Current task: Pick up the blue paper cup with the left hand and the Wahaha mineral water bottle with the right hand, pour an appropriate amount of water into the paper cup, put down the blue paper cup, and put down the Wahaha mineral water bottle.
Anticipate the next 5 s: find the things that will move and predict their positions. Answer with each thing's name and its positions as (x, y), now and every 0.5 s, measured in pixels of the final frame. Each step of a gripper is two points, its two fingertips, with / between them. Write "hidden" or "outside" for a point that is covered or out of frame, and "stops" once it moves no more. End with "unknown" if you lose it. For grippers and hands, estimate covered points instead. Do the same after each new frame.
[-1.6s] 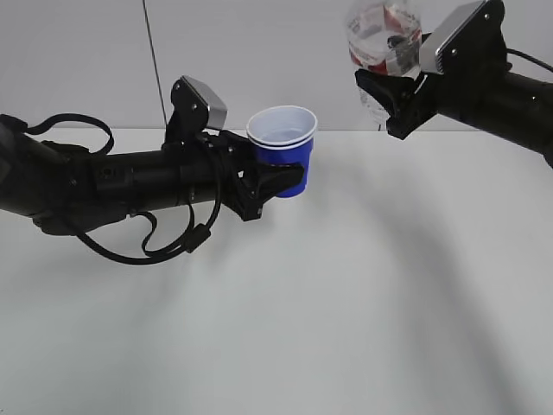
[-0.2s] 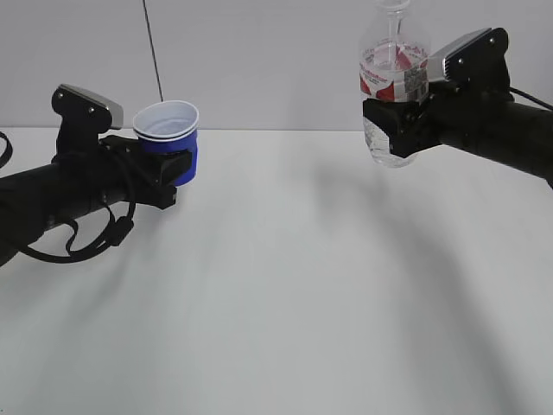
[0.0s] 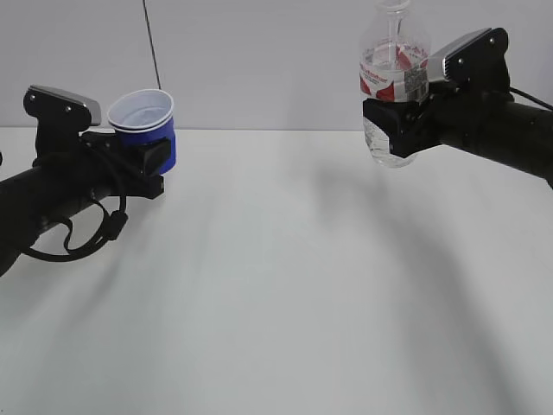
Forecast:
blue paper cup: (143, 131) (144, 156) (145, 181) (147, 188) (149, 194) stops
clear water bottle with red label: (394, 85) (394, 88) (393, 91) (392, 93) (391, 93) (391, 94) (390, 96) (390, 96) (391, 97) (394, 96) (396, 94)
robot's left gripper: (149, 140)/(171, 146) (146, 152)/(167, 158) (149, 191)/(169, 196) (151, 197)/(171, 202) (152, 204)/(172, 208) (146, 207)/(178, 215) (137, 208)/(171, 214) (132, 216)/(167, 223) (90, 217)/(129, 227) (26, 196)/(73, 208) outside/(9, 182)
robot's right gripper: (368, 106)/(396, 85) (368, 106)/(396, 85) (369, 116)/(397, 94) (368, 118)/(395, 96) (368, 118)/(395, 96) (366, 121)/(392, 99) (365, 121)/(391, 101) (365, 122)/(391, 101) (365, 122)/(391, 101) (367, 114)/(394, 99) (367, 113)/(394, 98)

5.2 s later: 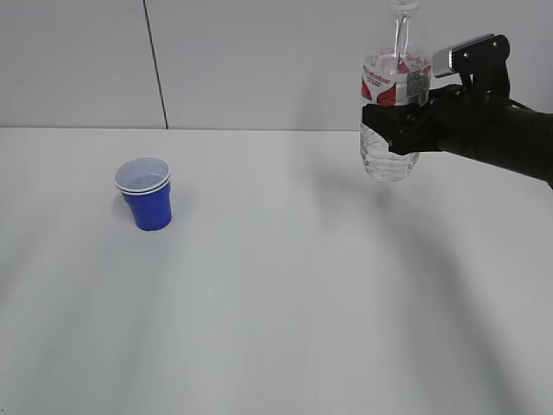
clear water bottle with red label: (396, 94) (400, 90) (400, 89) (400, 89) (404, 85) (397, 107) (380, 137) (379, 142) (376, 146) stops
robot's right gripper: (367, 113)/(394, 98) (370, 107)/(398, 94) (370, 106)/(398, 93) (370, 106)/(398, 93) (374, 102)/(403, 91) (367, 125)/(394, 117) (355, 151)/(380, 141) (354, 157)/(379, 148) (347, 162)/(379, 149) (346, 166)/(379, 151) (356, 188)/(390, 173)

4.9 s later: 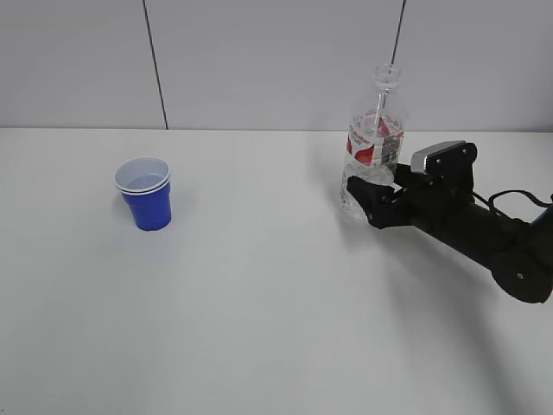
robot's right gripper: (352, 184)/(386, 169) (367, 195)/(404, 179) (394, 170)/(433, 152) (449, 138)/(498, 113) outside outside stops

